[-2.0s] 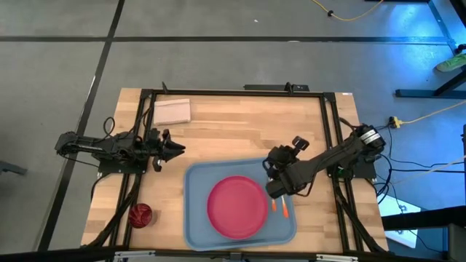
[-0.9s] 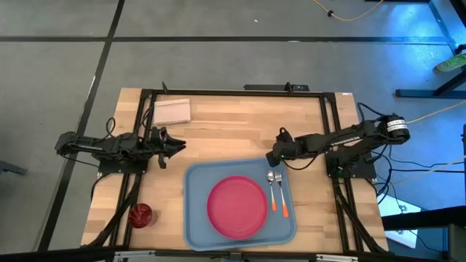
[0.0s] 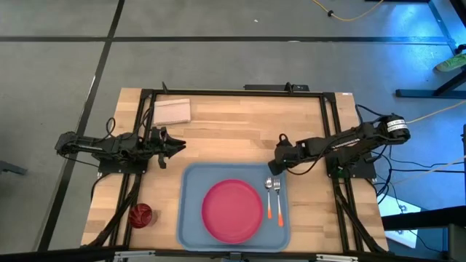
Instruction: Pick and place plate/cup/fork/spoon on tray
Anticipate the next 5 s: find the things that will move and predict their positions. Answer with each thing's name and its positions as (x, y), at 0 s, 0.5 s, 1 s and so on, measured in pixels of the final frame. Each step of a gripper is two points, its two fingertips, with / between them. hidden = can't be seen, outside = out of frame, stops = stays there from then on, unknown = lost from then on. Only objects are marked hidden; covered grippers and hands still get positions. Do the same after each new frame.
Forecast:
robot's left gripper: (186, 143)/(186, 146) (186, 143)/(186, 146) (186, 143)/(186, 146) (186, 143)/(186, 147) (186, 143)/(186, 146) (186, 143)/(186, 146) (186, 143)/(186, 146) (168, 149)/(165, 153) (164, 174)/(165, 176) (141, 201)/(143, 204) (136, 213)/(136, 217)
robot's right gripper: (277, 165)/(278, 165) (277, 159)/(278, 158) (266, 160)/(266, 159) (269, 178)/(269, 177) (284, 176)/(283, 175) (288, 171)/(288, 169) (290, 167)/(289, 166) stops

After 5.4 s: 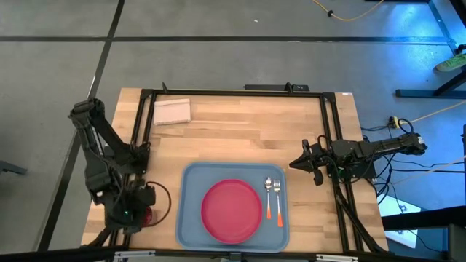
red translucent cup: (141, 215) (141, 215) (141, 215) (141, 215) (141, 215) (144, 212) (151, 204) (179, 187) (192, 180) stops
robot's left gripper: (148, 213)/(148, 217) (150, 207)/(149, 212) (147, 205)/(146, 209) (147, 203)/(146, 207) (147, 204)/(147, 208) (149, 200)/(149, 203) (151, 193)/(151, 193) (183, 175)/(183, 175) (190, 170)/(190, 170) (197, 168)/(197, 170) (197, 167)/(197, 169)

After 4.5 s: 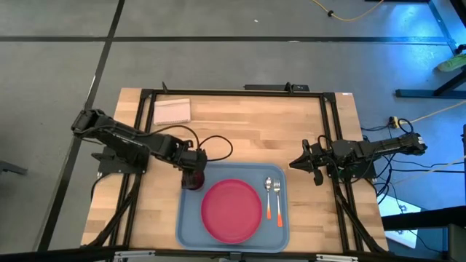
robot's left gripper: (197, 168)/(197, 170) (197, 167)/(197, 169) (193, 163)/(194, 165) (188, 167)/(188, 169) (183, 152)/(182, 155) (178, 158)/(177, 161) (174, 156)/(173, 159) (179, 161)/(178, 164) (182, 162)/(181, 164) stops

